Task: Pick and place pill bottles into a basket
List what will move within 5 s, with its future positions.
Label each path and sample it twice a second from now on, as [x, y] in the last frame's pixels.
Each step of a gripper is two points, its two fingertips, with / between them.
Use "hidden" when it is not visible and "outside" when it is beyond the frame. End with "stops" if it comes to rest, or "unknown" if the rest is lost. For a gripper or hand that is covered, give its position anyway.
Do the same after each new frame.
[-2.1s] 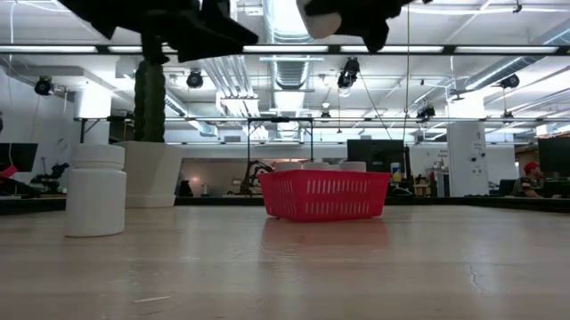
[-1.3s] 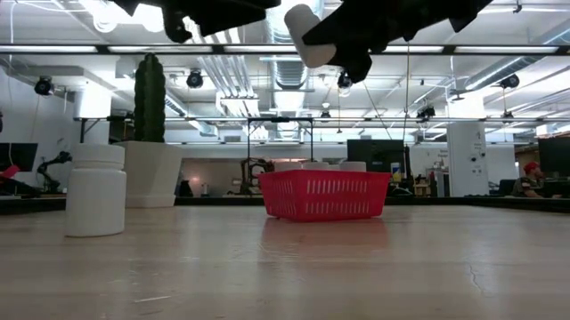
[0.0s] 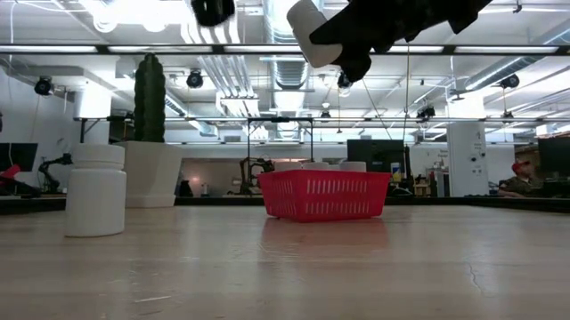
robot's left gripper: outside outside outside outside [265, 24]/outside [288, 35]/outside [293, 57]/[292, 23] [294, 47]/[292, 15] [297, 42]/[296, 10] [306, 51]/[306, 23] [308, 52]/[308, 24]
robot's right gripper: [310, 42]/[306, 55] [313, 48]/[309, 61] [313, 48]/[309, 61] [313, 48]/[309, 61] [313, 48]/[309, 61] [314, 50]/[310, 62] [315, 53]/[311, 65] stops

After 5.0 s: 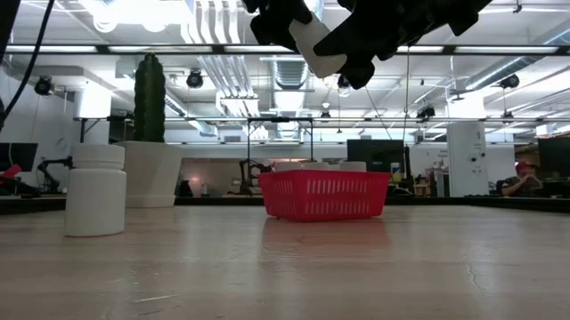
white pill bottle: [317, 44] [317, 45] [317, 46] [316, 49] [313, 53] [302, 55] [298, 62] [303, 79] [311, 100] [315, 110] [317, 126]
robot's left gripper: [308, 52]/[308, 24] [313, 62]/[313, 35] [313, 54]/[313, 33] [313, 49]/[313, 36] [308, 53]/[308, 39] [299, 51]/[298, 37] [294, 56]/[293, 44] [305, 92]/[303, 83] [313, 96]/[304, 93] [317, 96]/[304, 99] [320, 114]/[306, 117]
robot's right gripper: [314, 55]/[311, 67] [314, 55]/[311, 67] [315, 56]/[311, 69] [316, 55]/[311, 71] [313, 48]/[308, 69] [321, 37]/[313, 68] outside/[341, 22] outside/[366, 10] [372, 6]/[372, 22] stops

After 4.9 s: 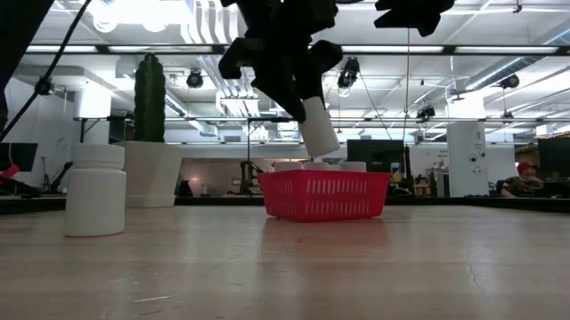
white pill bottle: [317, 126] [319, 124] [333, 120] [331, 116] [326, 110] [328, 103] [330, 111] [330, 126] [324, 136] [325, 138] [326, 141]
robot's left gripper: [319, 115]/[305, 118] [322, 114]/[307, 117] [329, 115]/[316, 118] [334, 105]/[321, 107] [331, 91]/[319, 92] [330, 94]/[319, 94] [330, 95]/[317, 95] [331, 126]/[316, 126] [327, 128]/[312, 127] [327, 130]/[313, 130] [329, 132]/[315, 133]
robot's right gripper: [375, 9]/[374, 25] [375, 10]/[374, 26] [375, 10]/[374, 26] [378, 16]/[376, 31] [377, 14]/[377, 28] [408, 8]/[404, 22] [428, 15]/[416, 30] outside/[436, 9] outside/[439, 13] stops

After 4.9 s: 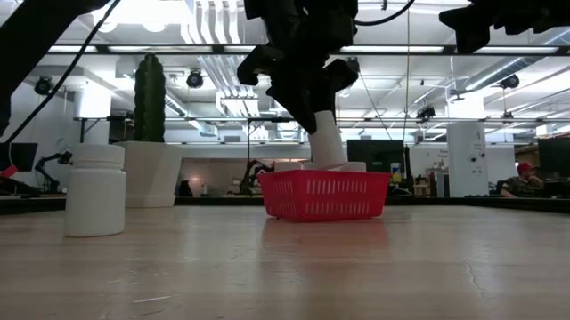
white pill bottle: [326, 140] [327, 144] [329, 147] [330, 149] [333, 157] [332, 161] [336, 161] [335, 162] [334, 163] stops
robot's left gripper: [329, 131]/[315, 131] [330, 135]/[316, 136] [331, 139]/[317, 140] [331, 139]/[317, 141] [330, 154]/[317, 155] [334, 150]/[320, 152] [336, 150]/[320, 152] [342, 148]/[327, 150] [336, 151]/[321, 152] [332, 153]/[317, 153] [332, 153]/[318, 154]
robot's right gripper: outside/[440, 16] outside/[440, 17] outside/[440, 19] [466, 0]/[441, 21] [466, 1]/[441, 21] [467, 6]/[442, 25] stops

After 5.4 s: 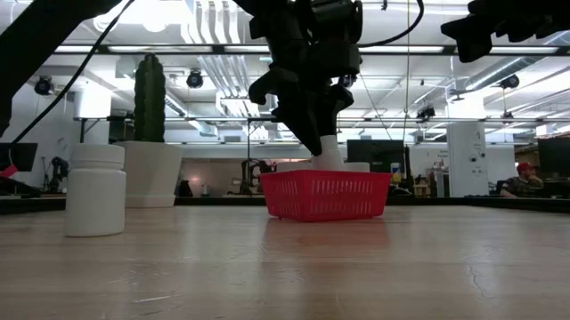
white pill bottle: [329, 165] [327, 172] [326, 178] [330, 186] stops
robot's left gripper: [331, 153]/[318, 154] [331, 154]/[318, 154] [328, 166]/[316, 167] [331, 165]/[314, 167] [332, 151]/[313, 152] [312, 106]/[295, 102] [287, 77]/[274, 72] [236, 64]/[222, 56] [195, 81]/[172, 68] [142, 76]/[95, 54] [143, 114]/[107, 101]
robot's right gripper: [467, 9]/[442, 29] [467, 9]/[442, 29] [467, 9]/[442, 29] [467, 9]/[442, 29] [467, 9]/[442, 29] [464, 13]/[440, 32] [435, 26]/[416, 42] [400, 29]/[385, 44] [358, 61]/[349, 79] [324, 43]/[307, 68] [321, 28]/[303, 55]

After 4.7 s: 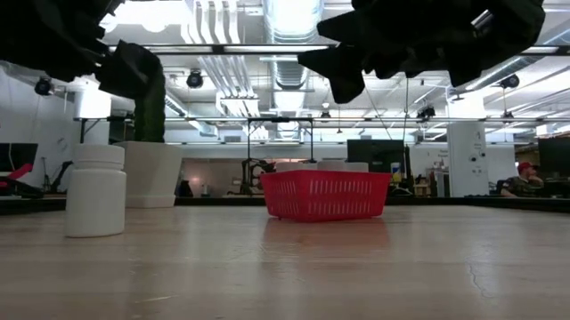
robot's left gripper: [140, 84]/[95, 68] [141, 115]/[102, 101] [111, 131]/[70, 121] [101, 131]/[55, 116] [96, 154]/[44, 142] [104, 173]/[57, 165] [110, 167]/[65, 157] [107, 141]/[58, 128] [108, 95]/[63, 82] [127, 114]/[89, 110] [140, 102]/[108, 95]
robot's right gripper: [317, 36]/[300, 61] [321, 29]/[304, 55] [321, 29]/[304, 55] [321, 26]/[303, 52] [321, 26]/[303, 52] [321, 26]/[303, 52] [321, 26]/[303, 52] [321, 26]/[303, 52] [321, 26]/[303, 51] [336, 41]/[319, 62] [407, 92]/[393, 105]

